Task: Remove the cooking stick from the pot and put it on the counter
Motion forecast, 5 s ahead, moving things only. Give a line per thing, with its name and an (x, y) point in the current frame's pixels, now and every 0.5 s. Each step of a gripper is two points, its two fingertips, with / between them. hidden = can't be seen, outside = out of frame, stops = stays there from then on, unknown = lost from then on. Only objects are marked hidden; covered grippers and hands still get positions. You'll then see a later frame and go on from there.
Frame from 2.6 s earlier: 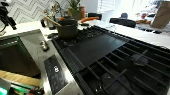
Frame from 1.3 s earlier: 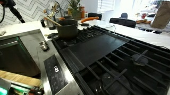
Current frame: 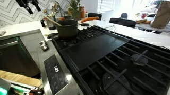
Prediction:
wooden cooking spoon: (60, 25) (60, 25) (60, 25) (60, 25) (60, 25) (60, 25) (60, 25) (61, 25) (61, 22) (57, 14) (53, 5)
gripper: (33, 14)/(40, 11) (34, 13)/(41, 11) (42, 15)/(48, 12) (50, 17)/(54, 15) (56, 20)/(58, 17) (59, 24)/(60, 22) (60, 26)/(62, 24) (60, 28)/(61, 27) (61, 26)/(61, 25) (55, 15)/(56, 15) (49, 6)/(49, 6)

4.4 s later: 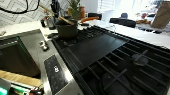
wooden cooking spoon: (58, 16) (54, 7) (54, 11) (55, 18) (57, 26) (57, 27) (58, 29) (58, 31) (58, 32) stops
gripper: (57, 18)/(58, 17) (49, 7)/(50, 7) (51, 10)/(51, 9) (54, 19)/(54, 18) (58, 27)/(58, 26) (59, 30)/(59, 29) (59, 31)/(59, 30) (58, 32)/(58, 31) (58, 32)/(57, 31) (57, 32)/(57, 30) (54, 28)/(54, 27)

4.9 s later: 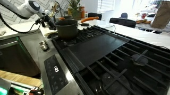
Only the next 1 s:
gripper: (56, 30)/(55, 28) (46, 22)/(48, 22) (36, 11)/(37, 12)

